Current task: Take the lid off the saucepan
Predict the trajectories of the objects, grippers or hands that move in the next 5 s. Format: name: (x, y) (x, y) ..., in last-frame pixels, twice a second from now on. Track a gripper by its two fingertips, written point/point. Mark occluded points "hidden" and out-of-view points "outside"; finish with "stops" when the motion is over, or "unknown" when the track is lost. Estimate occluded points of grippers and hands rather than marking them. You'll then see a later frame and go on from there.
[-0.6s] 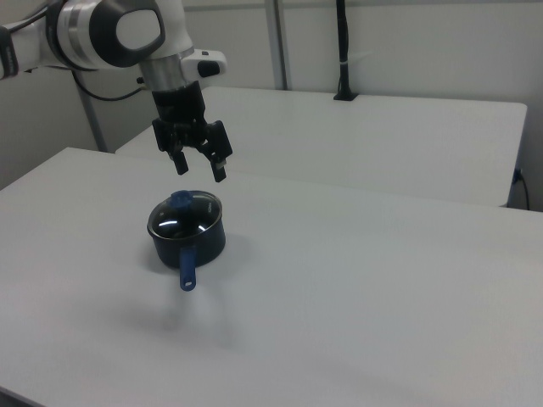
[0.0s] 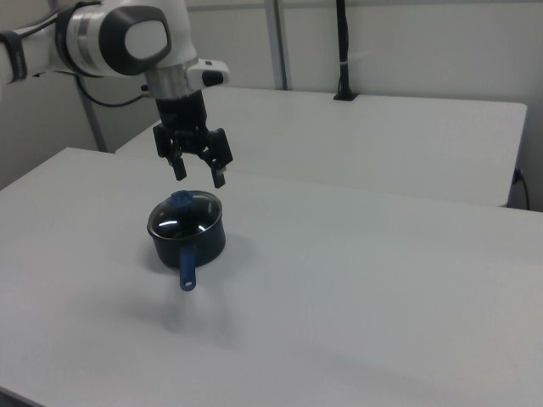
glass lid with blue knob: (185, 213) (185, 213) (185, 213) (181, 212) (195, 217) (238, 228) (280, 240) (290, 258) (301, 277) (311, 295) (311, 296)
black two-finger gripper: (181, 179)/(220, 187) (173, 186)/(211, 191) (165, 193)/(202, 196) (164, 196)/(192, 195) (183, 201)/(206, 199) (225, 211)/(251, 213) (267, 221)/(295, 226) (274, 231)/(306, 236) (280, 241)/(317, 246) (287, 252)/(328, 256) (237, 204)/(277, 208)

